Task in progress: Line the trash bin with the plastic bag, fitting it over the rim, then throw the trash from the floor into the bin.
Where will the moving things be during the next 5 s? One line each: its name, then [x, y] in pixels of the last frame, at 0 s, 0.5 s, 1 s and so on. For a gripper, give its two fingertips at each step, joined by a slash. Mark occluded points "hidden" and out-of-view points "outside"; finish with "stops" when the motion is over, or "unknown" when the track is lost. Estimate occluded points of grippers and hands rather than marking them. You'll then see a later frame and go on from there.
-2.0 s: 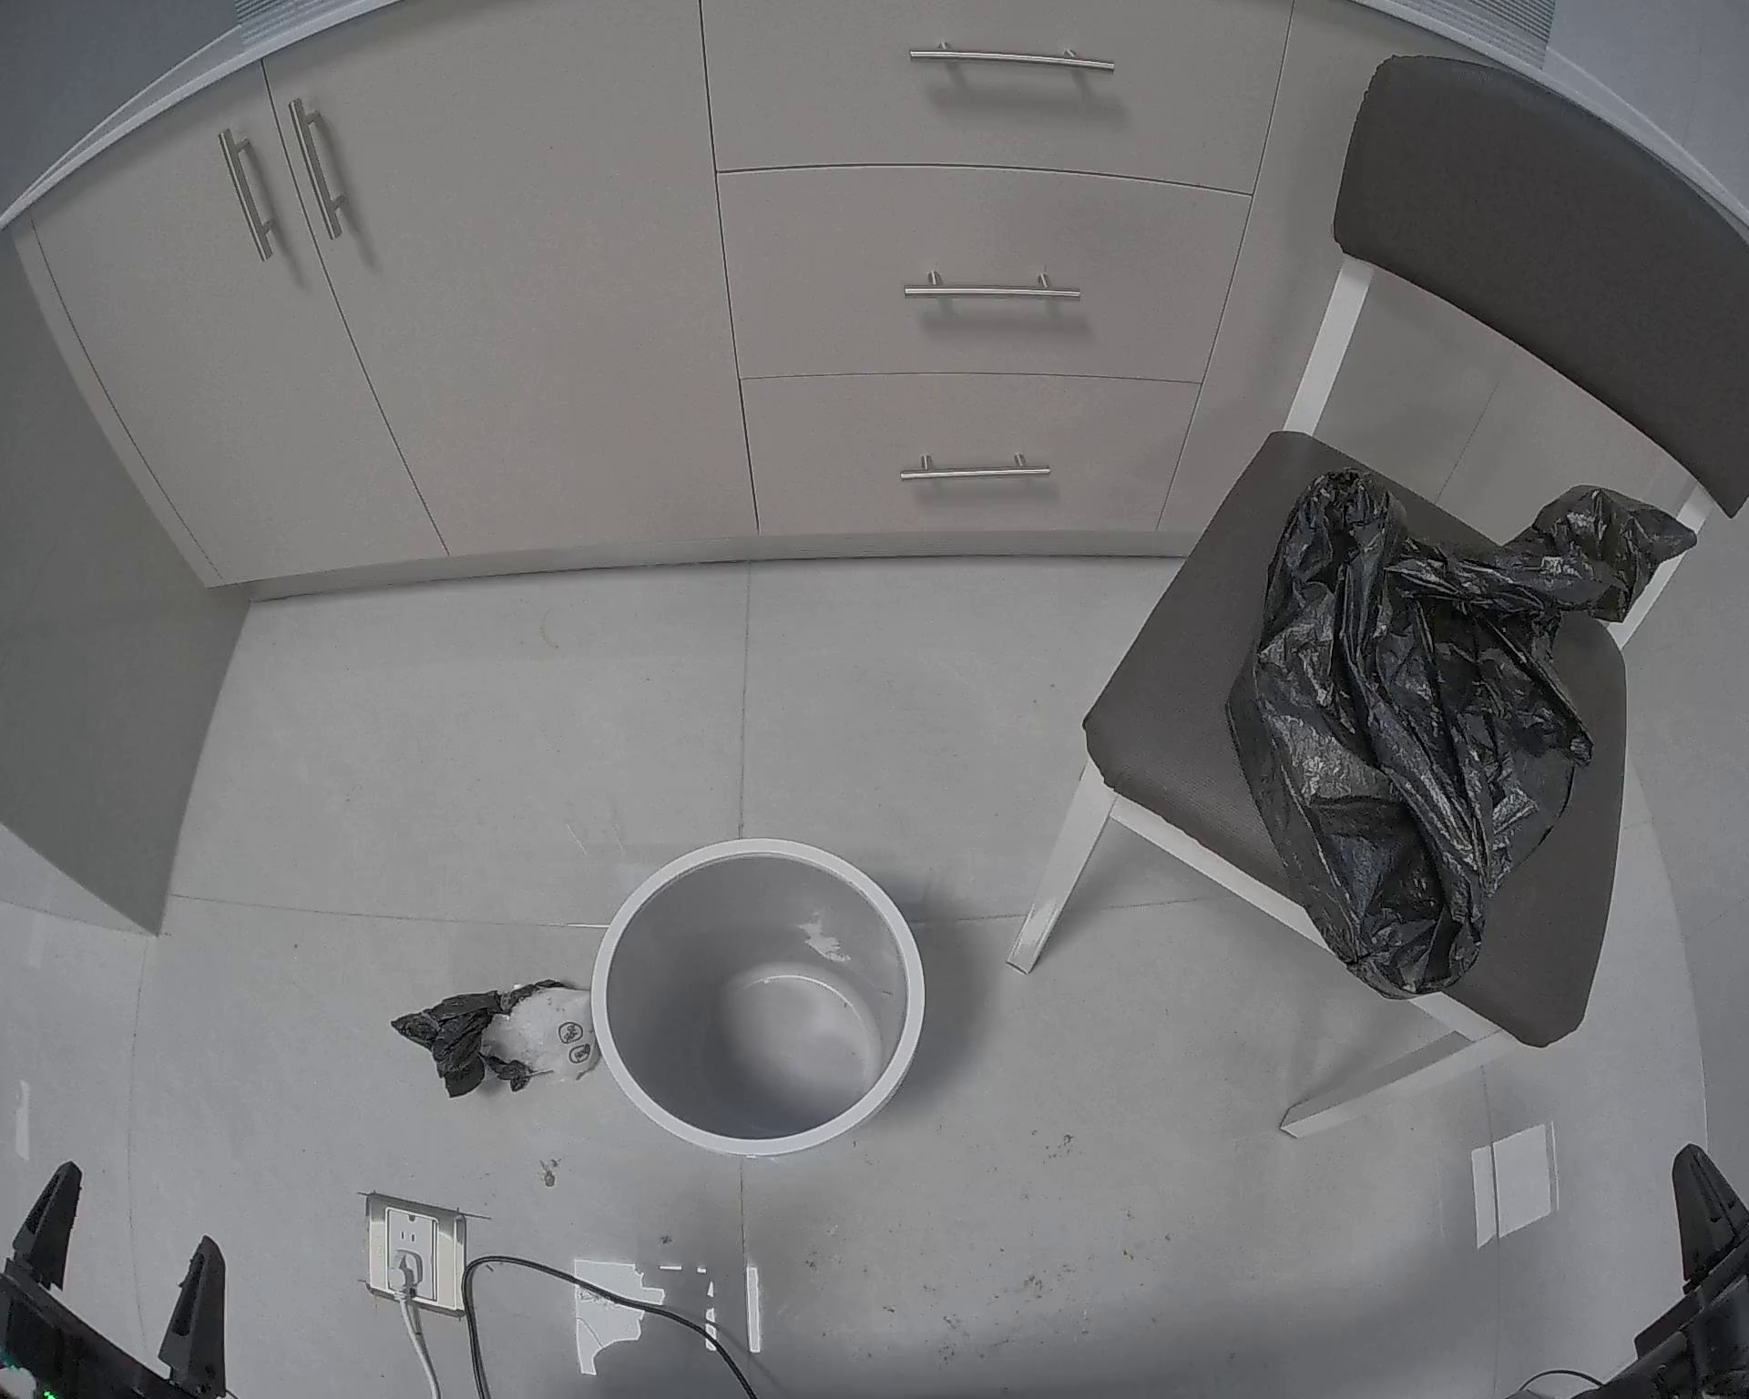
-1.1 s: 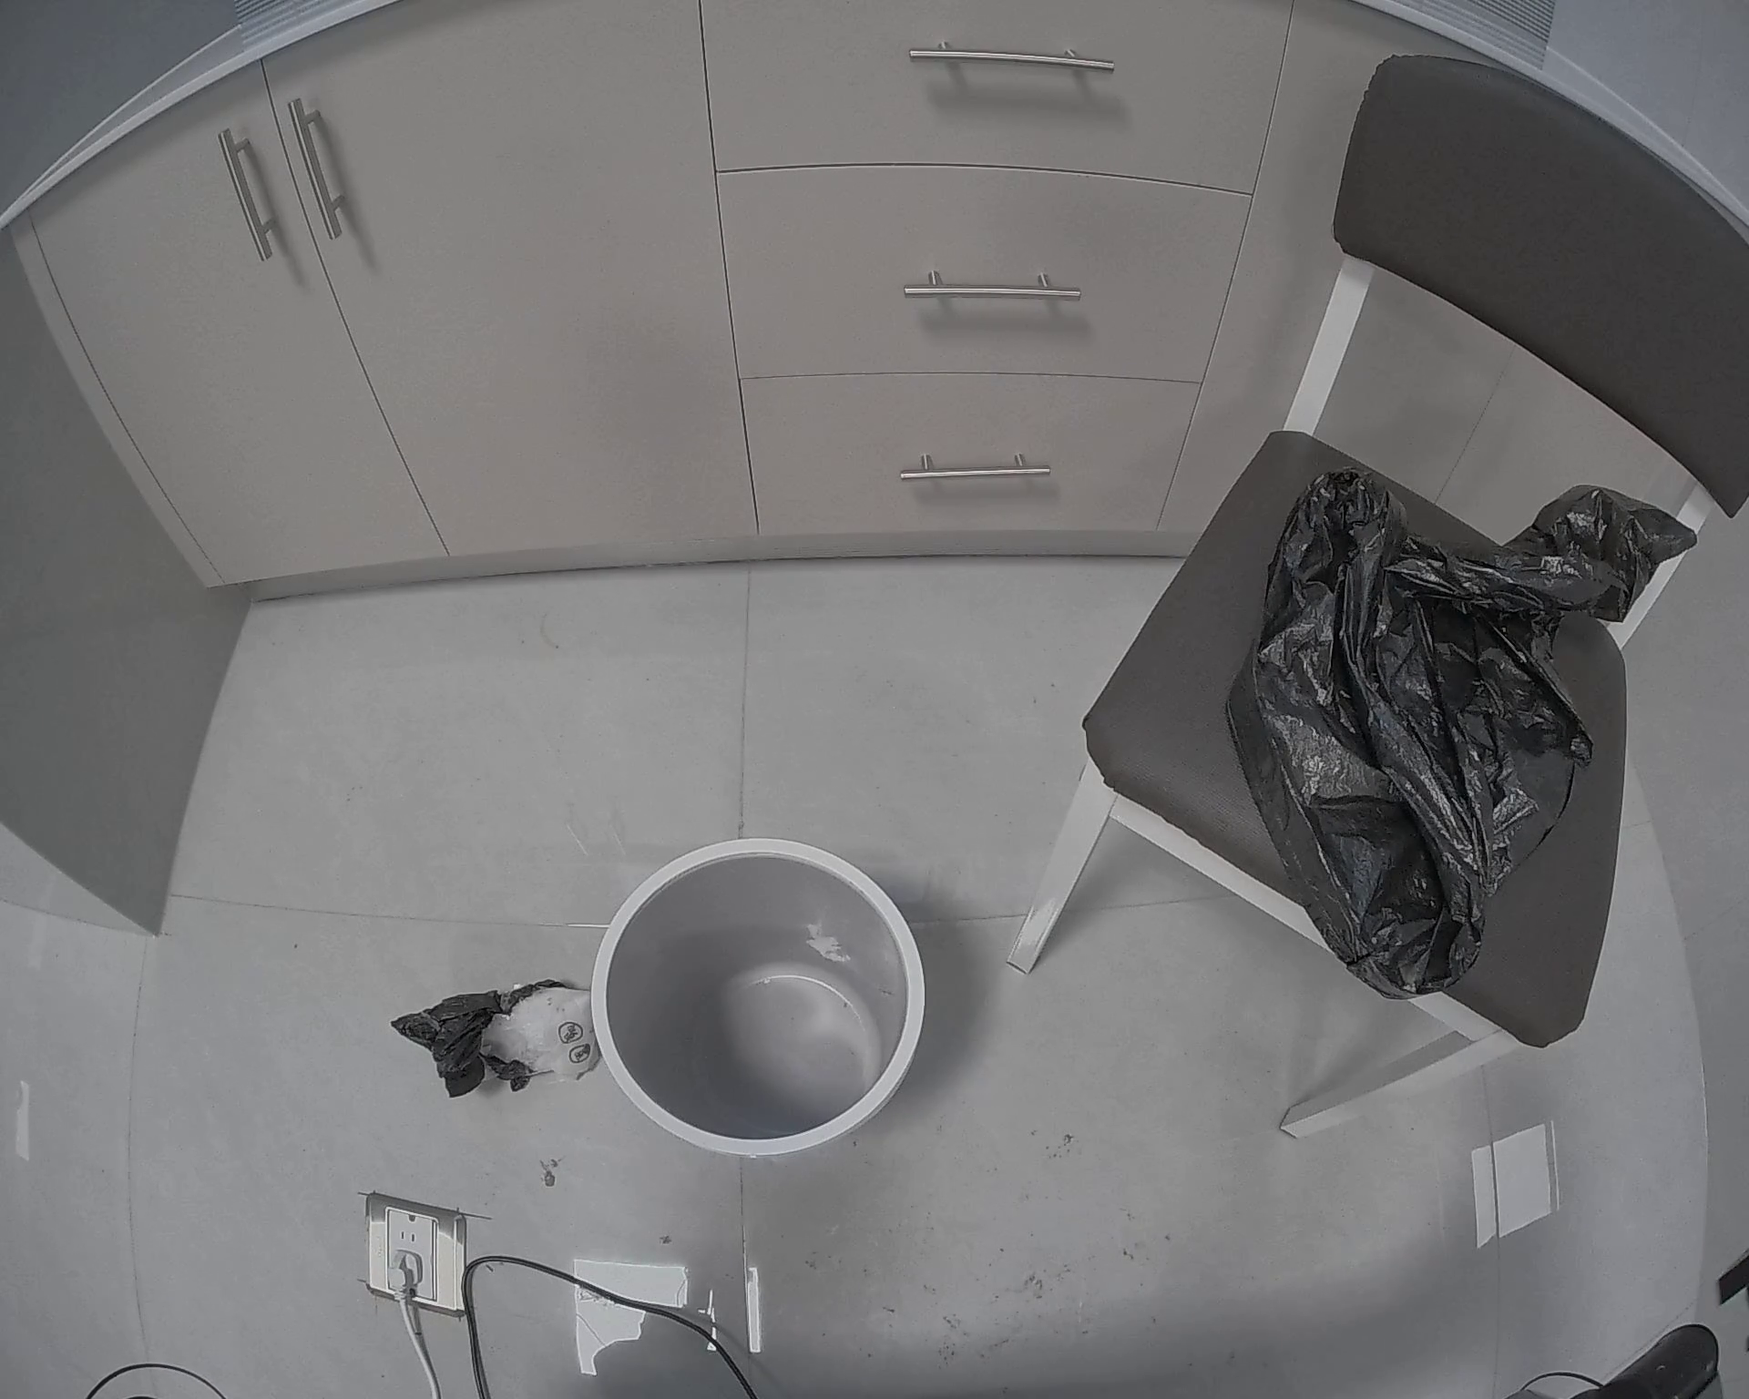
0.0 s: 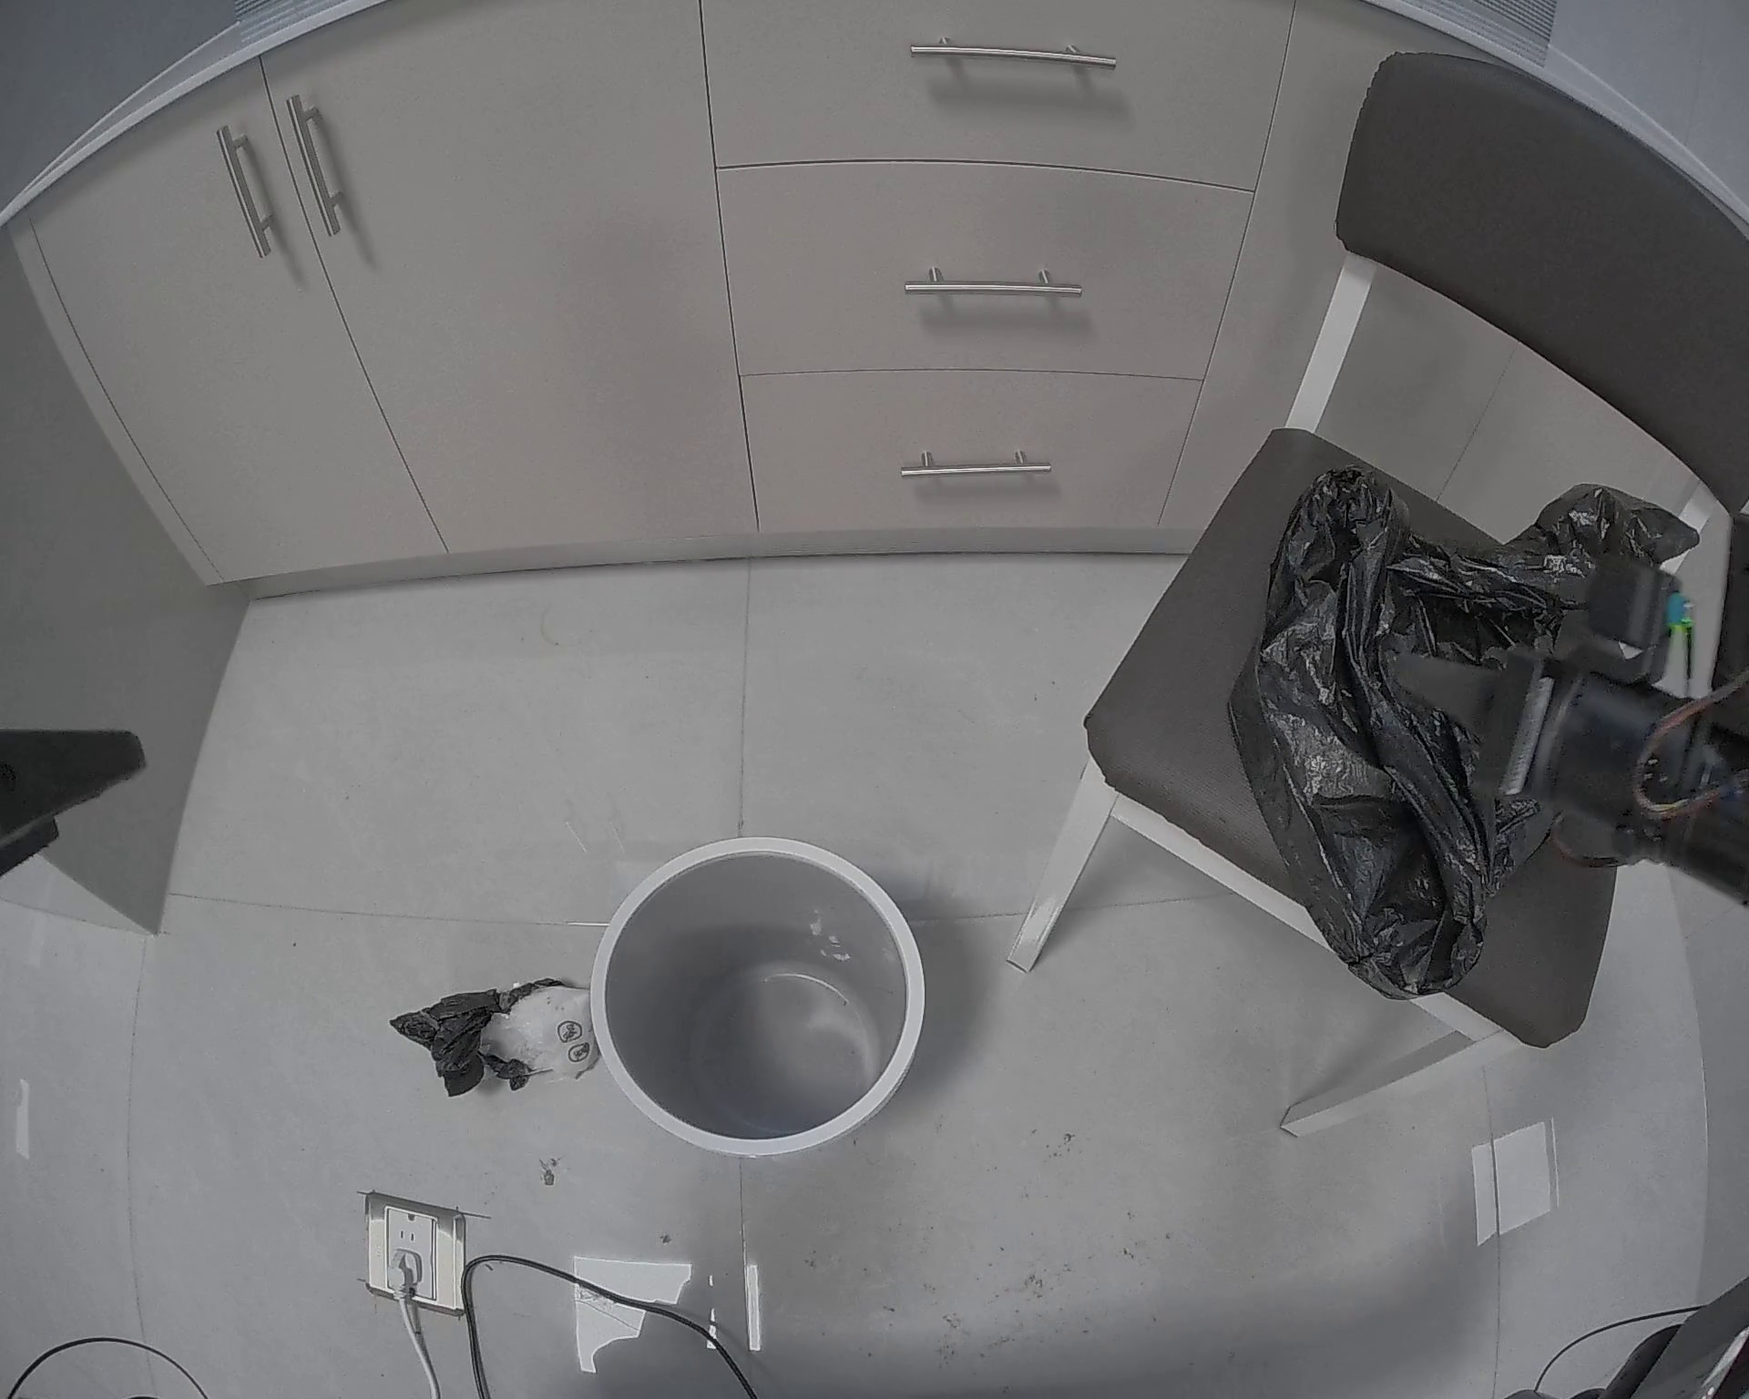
black plastic bag: [1424, 710] [1424, 710] [1424, 710] [1424, 710] [1424, 710] [1424, 710] [1424, 710] [1424, 709] [1410, 690] [1342, 631] [1358, 582]
robot's left gripper: [51, 824]/[131, 748] [154, 871]/[265, 820] [159, 874]/[272, 824] [172, 866]/[286, 815] [194, 855]/[314, 801] [196, 855]/[316, 800] [200, 865]/[321, 814] [202, 855]/[322, 802] [206, 857]/[326, 804] [212, 862]/[329, 810] [297, 858]/[404, 801]
robot's right gripper: [1403, 660]/[1407, 661] [1265, 708]/[1271, 708] [1384, 738]/[1390, 739] [1405, 810]/[1410, 810] [1404, 827]/[1410, 827] [1406, 751]/[1494, 756] [1375, 807]/[1498, 798] [1366, 791]/[1488, 789] [1420, 778]/[1426, 778] [1323, 701]/[1326, 706] [1364, 608]/[1363, 615]

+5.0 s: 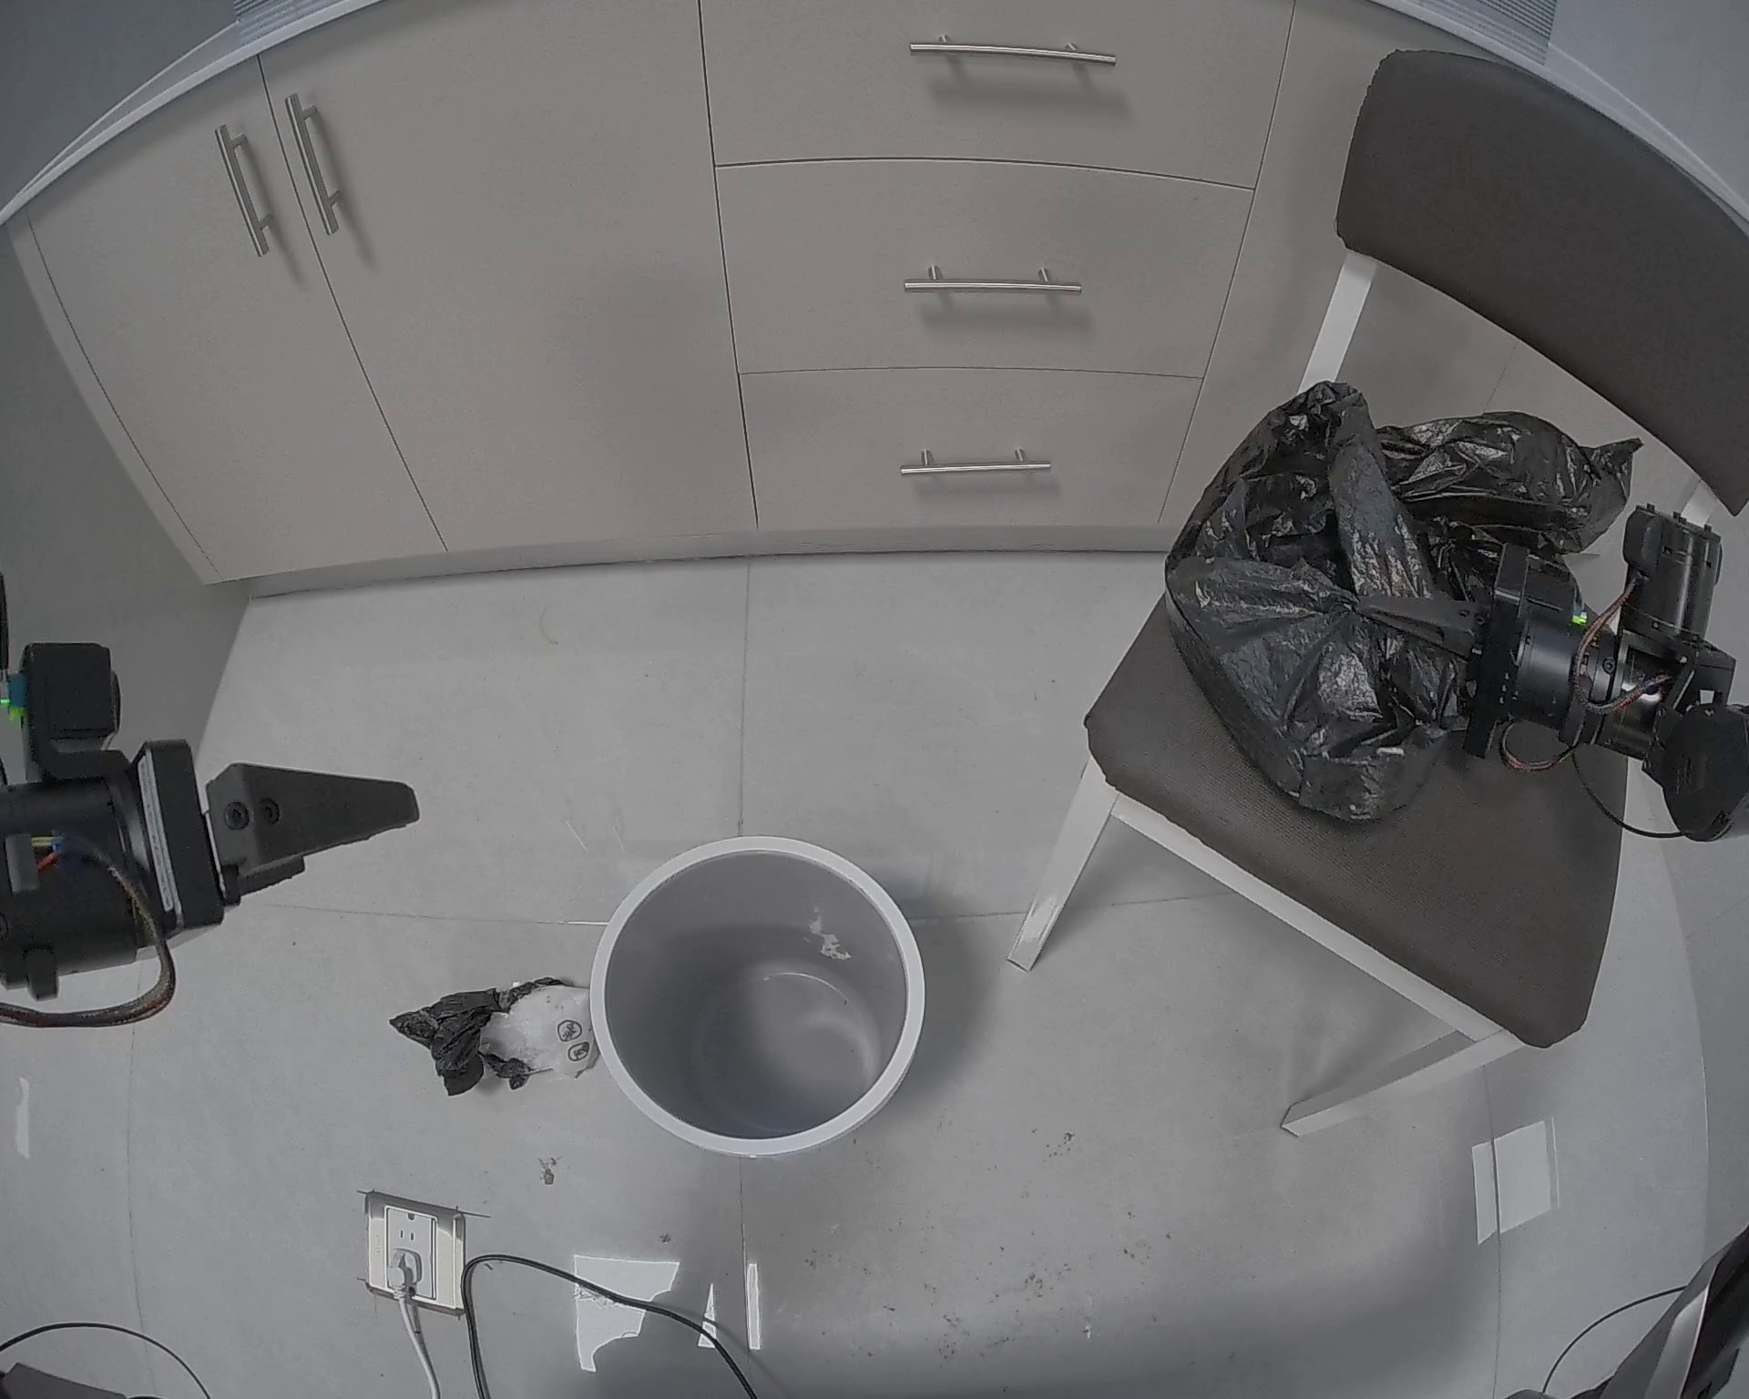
black plastic bag: [1358, 582] [1295, 710] [1280, 867] [1276, 897] [1282, 924] [1271, 940] [1272, 918] [1291, 878] [1313, 838] [1333, 820] [1284, 822]
robot's left gripper: [297, 858]/[404, 801] [423, 751]/[527, 655] [564, 763]/[680, 680] [708, 784]/[800, 650] [839, 829]/[948, 707] [921, 870]/[1044, 756] [930, 840]/[1052, 711] [961, 886]/[1086, 764] [966, 904]/[1093, 787] [1035, 856]/[1042, 850] [963, 870]/[969, 865]
robot's right gripper: [1364, 608]/[1363, 615] [1348, 601]/[1347, 611] [1381, 587]/[1378, 600] [1416, 600]/[1409, 615] [1472, 561]/[1460, 579] [1454, 587]/[1442, 604] [1403, 571]/[1395, 587] [1438, 450]/[1430, 466] [1471, 401]/[1463, 417] [1513, 401]/[1503, 417] [1513, 394]/[1502, 409]

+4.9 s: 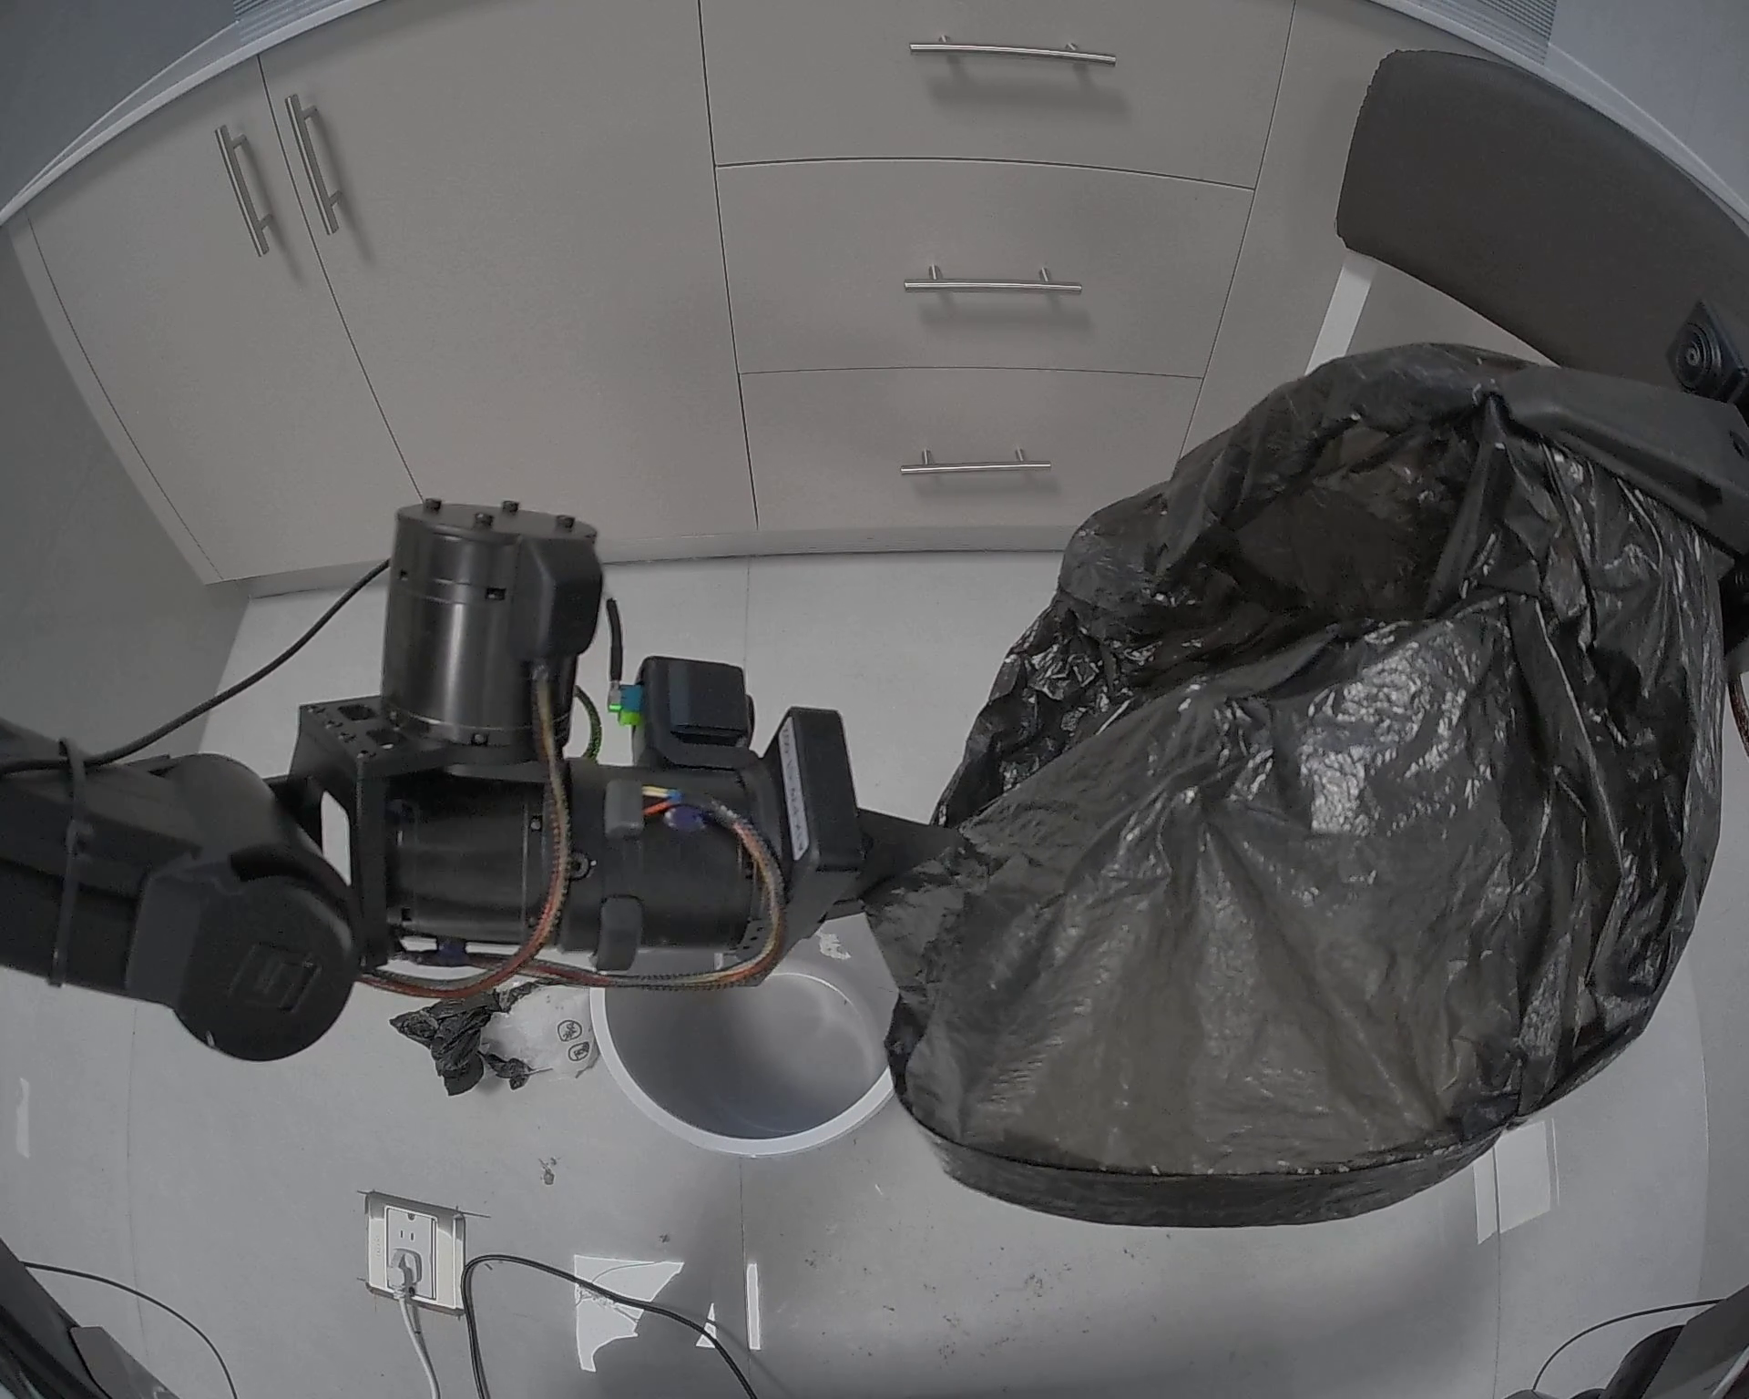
black plastic bag: [1320, 812] [1142, 866] [969, 883] [796, 899] [623, 915] [650, 888] [675, 929] [650, 943] [689, 932] [719, 945] [727, 959]
robot's left gripper: [993, 863]/[999, 858] [822, 829]/[826, 823] [600, 846]/[603, 839] [437, 784]/[438, 776] [435, 787]/[436, 779] [493, 775]/[495, 768] [538, 835]/[541, 828] [531, 853]/[533, 846] [568, 842]/[571, 837] [608, 860]/[610, 855] [607, 904]/[611, 901]
robot's right gripper: [1522, 386]/[1512, 402] [1375, 531]/[1370, 535] [1064, 586]/[1071, 586] [797, 630]/[808, 629] [666, 751]/[677, 749] [675, 754]/[685, 752] [691, 804]/[700, 801] [666, 842]/[675, 841] [716, 843]/[724, 842] [737, 859]/[744, 858] [764, 881]/[771, 881]

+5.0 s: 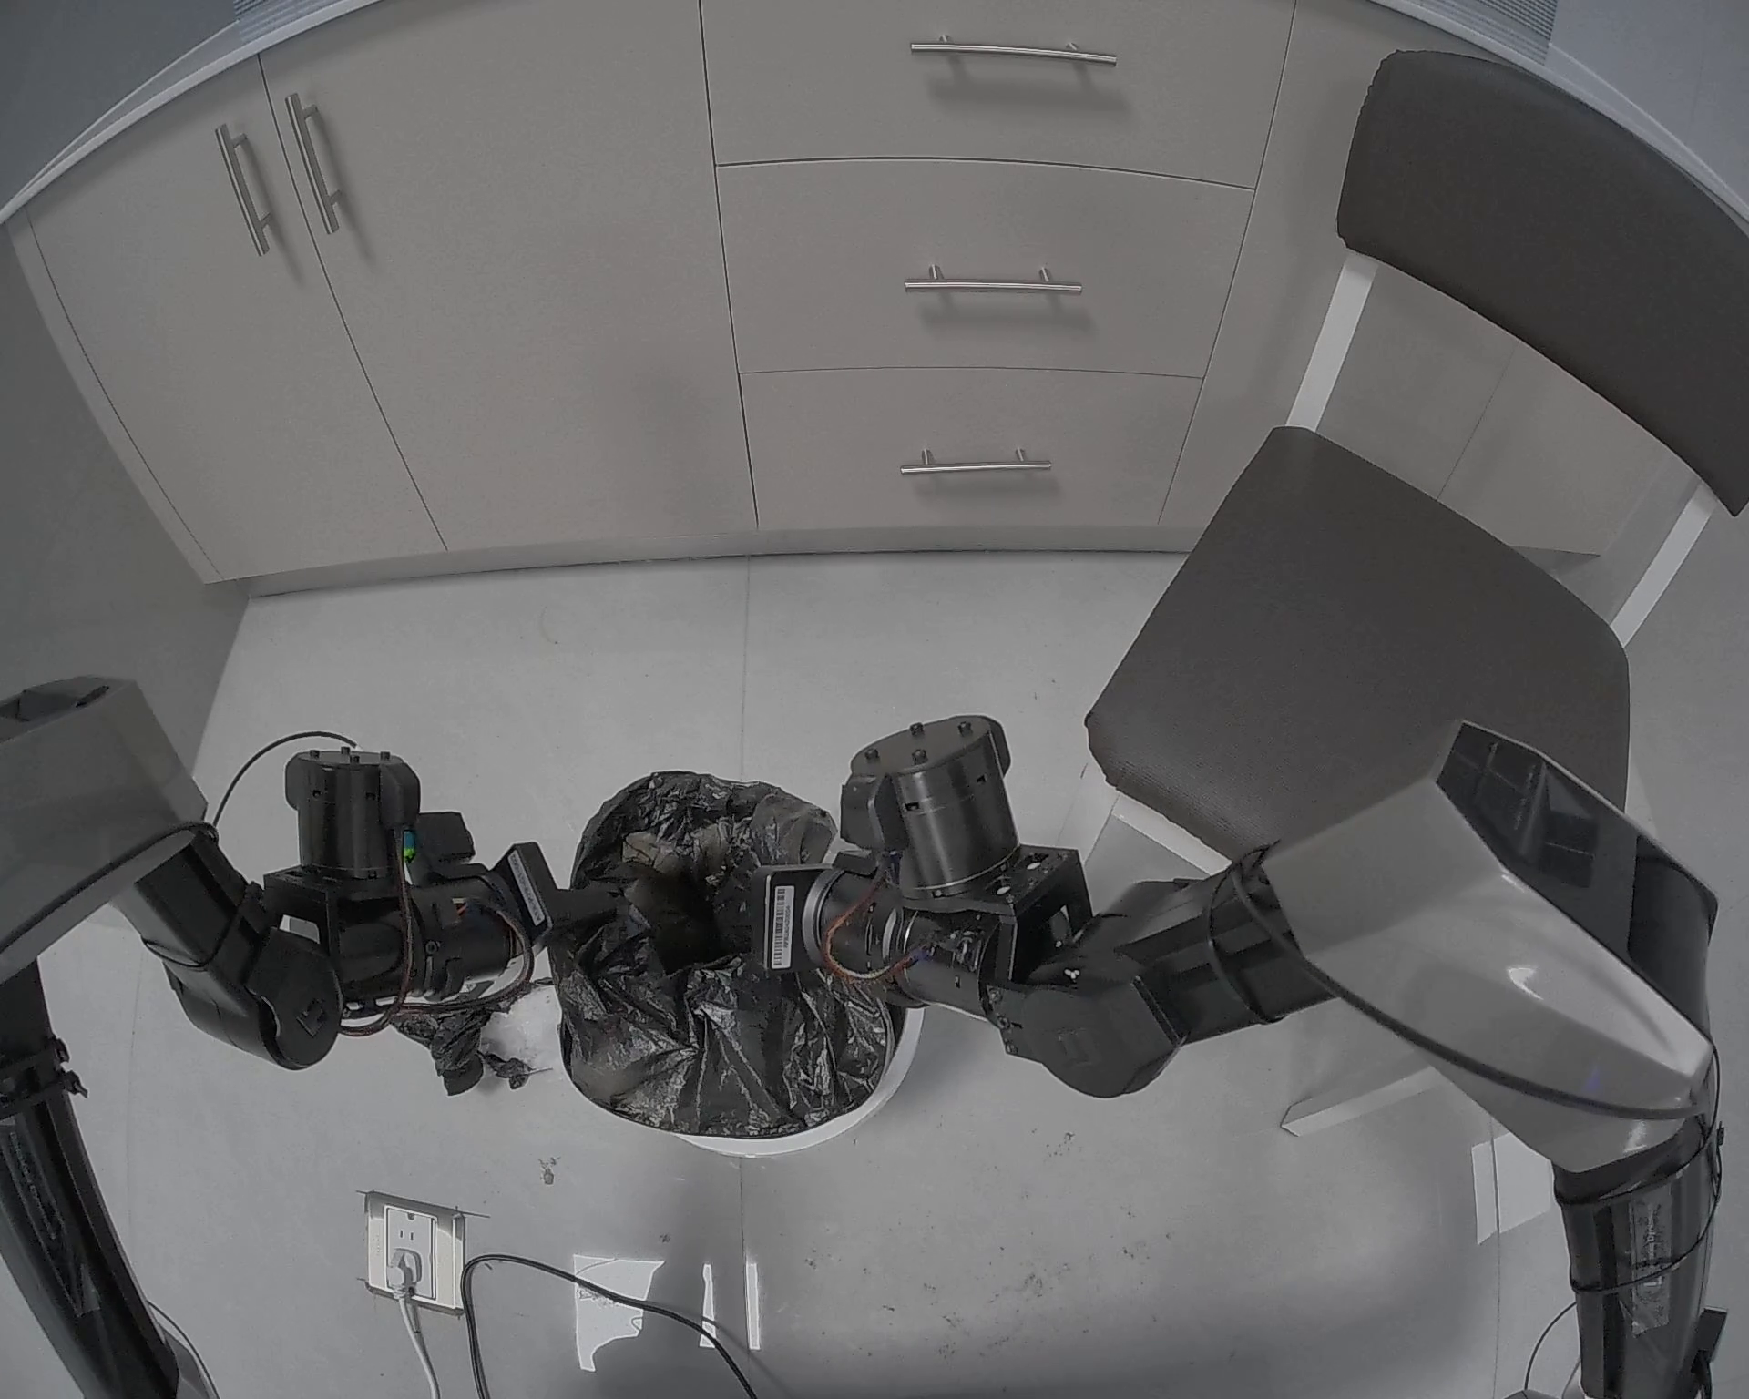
black plastic bag: [727, 959] [734, 982] [739, 986] [754, 986] [761, 986] [765, 986] [771, 986] [767, 986] [763, 986] stops
robot's left gripper: [607, 904]/[611, 901] [618, 948]/[621, 945] [578, 969]/[583, 968] [588, 974]/[592, 973] [574, 977]/[578, 976] [532, 987]/[617, 966] [511, 984]/[618, 956] [509, 986]/[616, 958] [513, 995]/[624, 974] [464, 970]/[578, 944] [455, 991]/[568, 967]
robot's right gripper: [764, 881]/[771, 881] [797, 940]/[803, 940] [840, 946]/[847, 945] [867, 946]/[874, 945] [882, 938]/[889, 937] [858, 948]/[919, 938] [827, 934]/[964, 914] [831, 911]/[969, 896] [841, 913]/[979, 900] [848, 918]/[985, 905] [843, 928]/[980, 913]

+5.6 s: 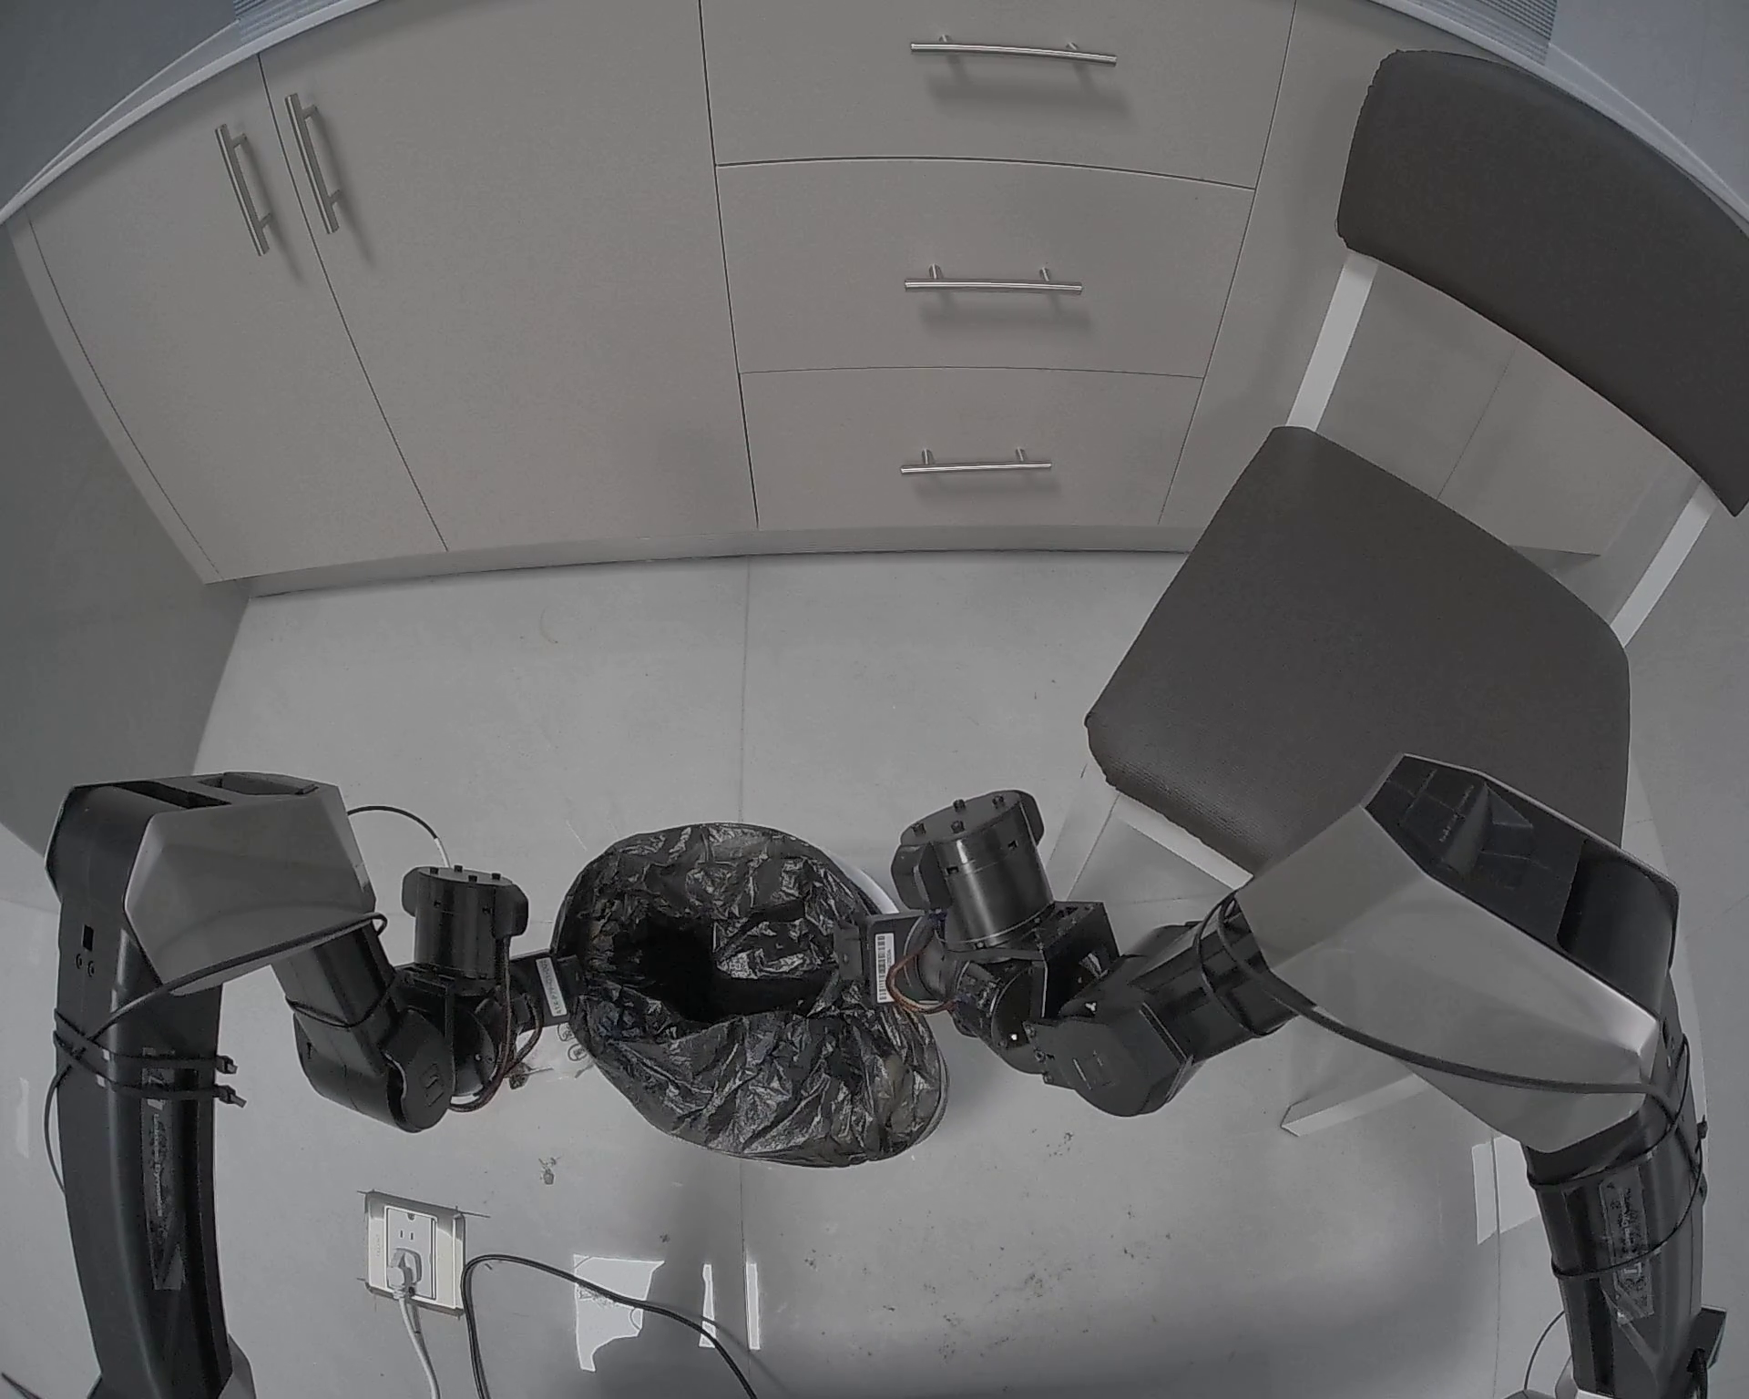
robot's left gripper: [461, 984]/[571, 960] [465, 968]/[574, 941] [462, 948]/[571, 919] [465, 946]/[575, 917] [463, 937]/[573, 908] stops
robot's right gripper: [844, 919]/[981, 903] [818, 889]/[954, 867] [778, 886]/[918, 862] [801, 862]/[936, 841] [775, 896]/[909, 873] [794, 890]/[926, 869] [828, 864]/[957, 849] [857, 839]/[983, 829] [874, 831]/[1002, 822] [860, 844]/[992, 831] [910, 880]/[1038, 866]

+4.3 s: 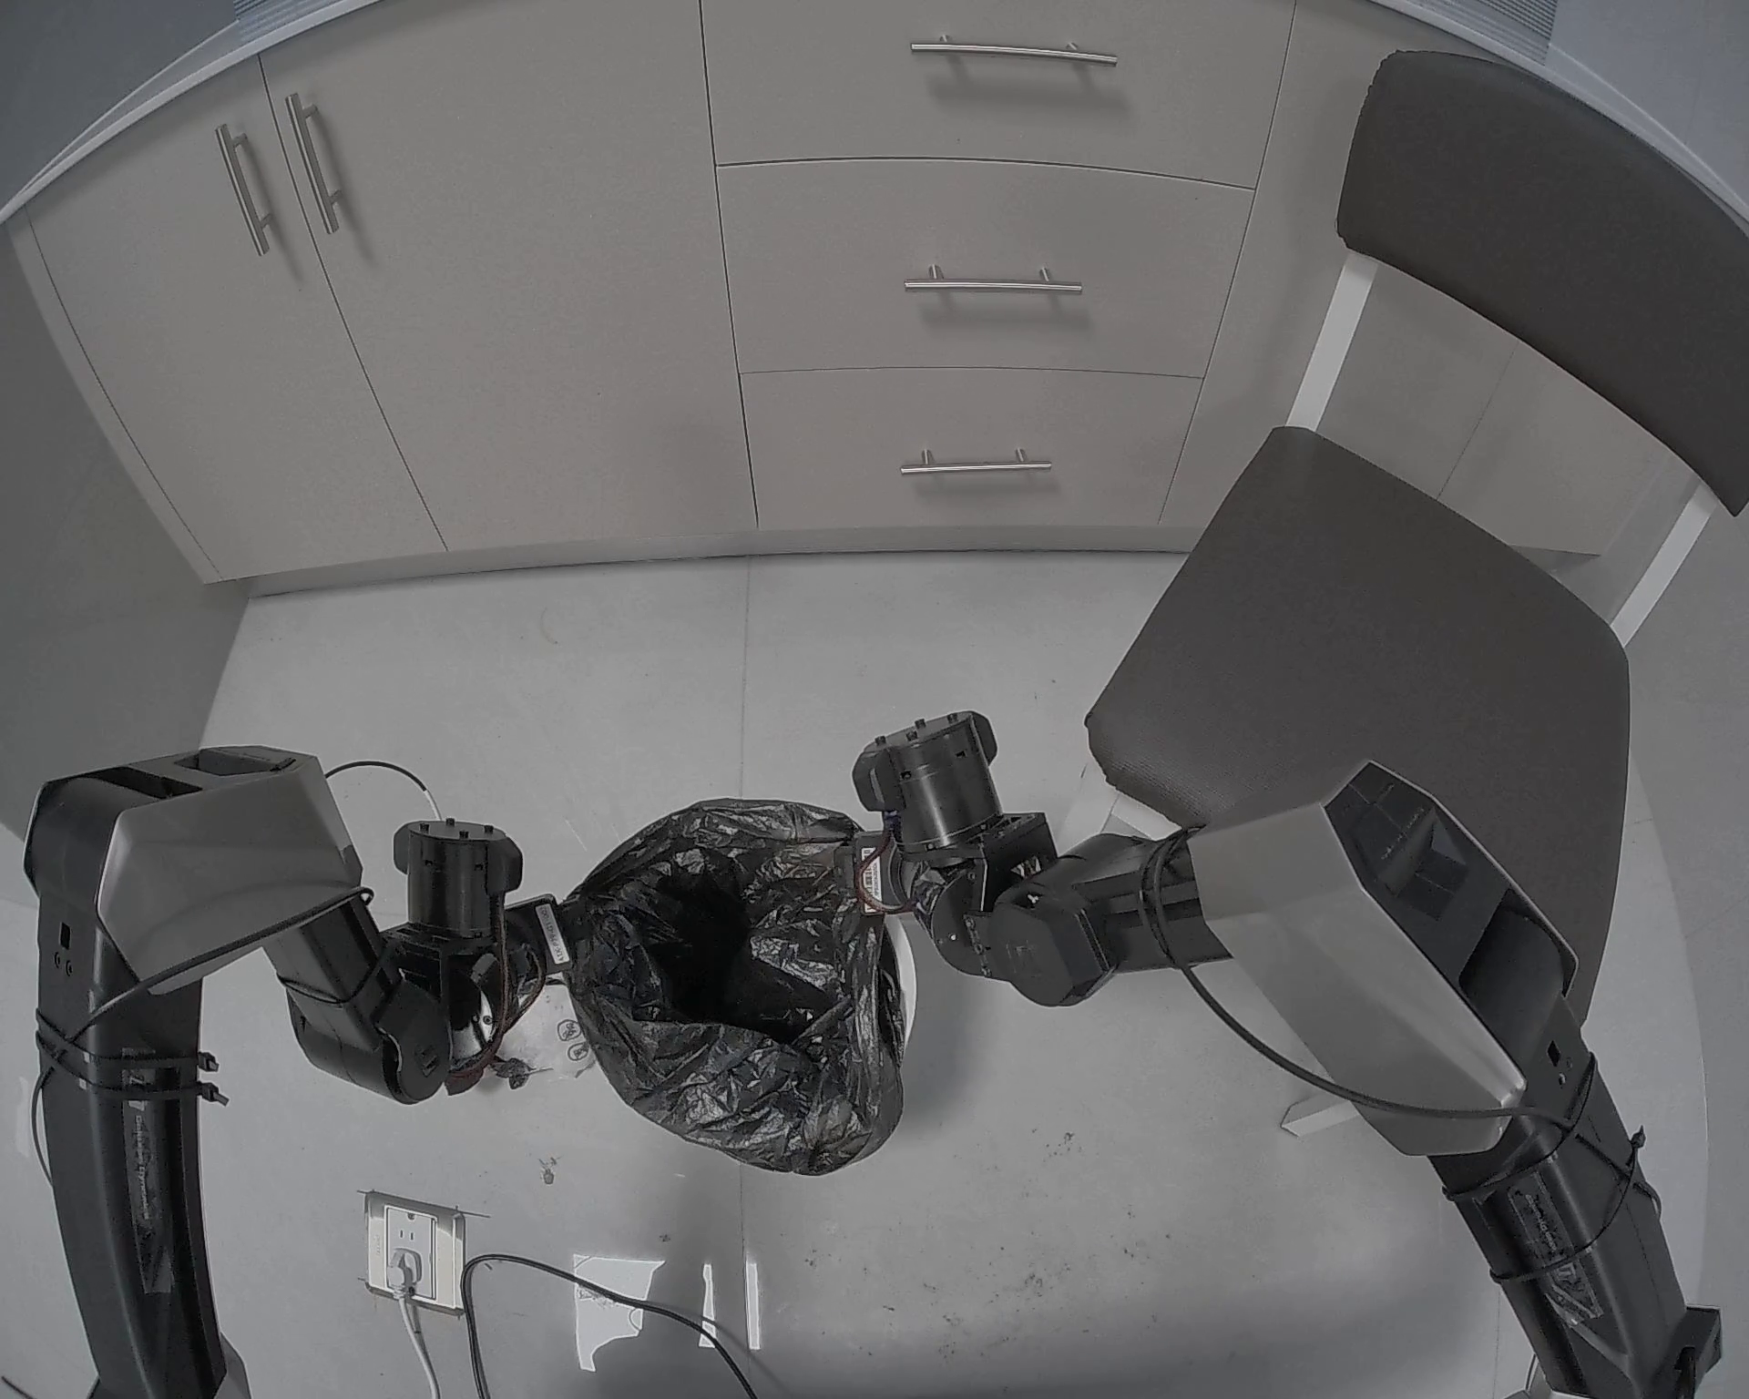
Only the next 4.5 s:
robot's right gripper: [856, 840]/[987, 828] [892, 866]/[1021, 852] [927, 874]/[1054, 856] [932, 850]/[1054, 833] [933, 896]/[1054, 880] [921, 870]/[1049, 859] [856, 955]/[994, 935] [902, 967]/[1037, 951] [924, 980]/[1059, 962] [948, 963]/[1082, 949]

